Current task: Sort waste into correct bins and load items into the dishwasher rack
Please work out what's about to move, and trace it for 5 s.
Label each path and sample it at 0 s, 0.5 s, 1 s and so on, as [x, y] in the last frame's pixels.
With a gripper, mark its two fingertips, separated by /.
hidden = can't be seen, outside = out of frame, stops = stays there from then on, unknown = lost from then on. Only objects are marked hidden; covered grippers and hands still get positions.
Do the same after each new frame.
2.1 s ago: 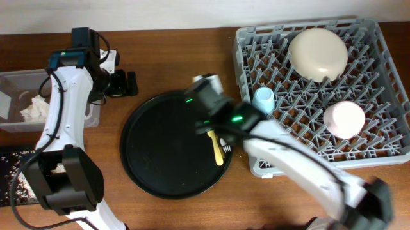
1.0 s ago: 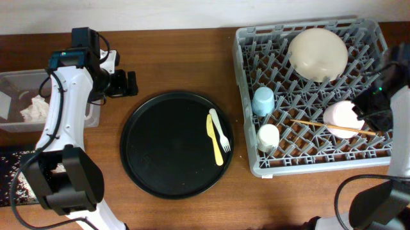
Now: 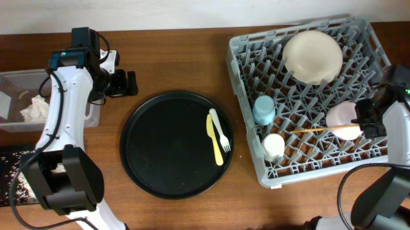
wooden chopstick: [332, 128] [356, 98] [294, 119] [282, 116] [282, 116] [281, 107] stops
robot's right gripper: [364, 125]/[365, 126] [401, 71]/[401, 71] [283, 83]/[283, 83] [242, 97]/[257, 91] [236, 99]/[247, 95] [234, 71]/[263, 67] [243, 47]/[277, 43] [209, 127]/[234, 118] [208, 131]/[221, 126] [211, 131]/[221, 127] [212, 134]/[224, 130]

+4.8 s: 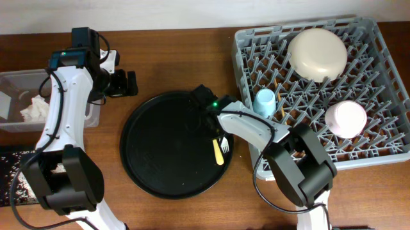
white plastic fork: [220, 132] [220, 135] [220, 134] [220, 134] [220, 134] [220, 134] [221, 134] [228, 130] [257, 114] [286, 99] [289, 104]
robot's right gripper: [212, 134]/[222, 130] [216, 135]/[228, 132] [219, 135]/[225, 133] [219, 130]/[221, 129] [217, 136]/[227, 133] [215, 125]/[218, 124] [218, 140]/[227, 138] [217, 115]/[217, 115] [306, 87]/[306, 87] [290, 94]/[290, 94] [282, 87]/[293, 85]

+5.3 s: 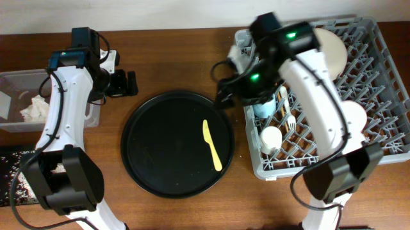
yellow plastic knife: [211, 145] [211, 145] [213, 141] [215, 137] [215, 137] [215, 137] [250, 105] [285, 73] [291, 80] [281, 93] [281, 93]
round black tray: [177, 144] [177, 144] [181, 149] [184, 155] stops
robot's right gripper: [216, 108]/[242, 105] [204, 152]/[216, 147] [209, 171]/[219, 168] [218, 157]/[232, 156] [215, 147]/[233, 141] [215, 154]/[225, 150] [216, 148]/[219, 147] [287, 91]/[291, 91] [290, 94]/[305, 92] [291, 80]/[327, 75] [319, 93]/[366, 86]

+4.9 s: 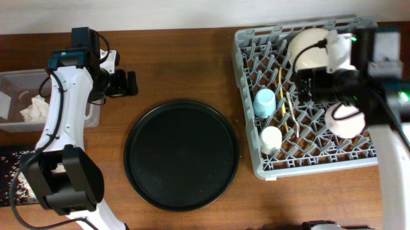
robot's left gripper: [106, 95]/[137, 90] [106, 95]/[137, 90] [106, 95]/[137, 90] [106, 95]/[137, 90] [106, 95]/[137, 90] [106, 95]/[137, 90] [53, 88]/[102, 86] [83, 152]/[125, 151] [113, 143]/[148, 147] [106, 146]/[141, 146] [106, 146]/[141, 146]
robot's right gripper: [296, 80]/[335, 75] [368, 186]/outside [374, 183]/outside [299, 134]/[340, 128] [295, 140]/[330, 139] stops

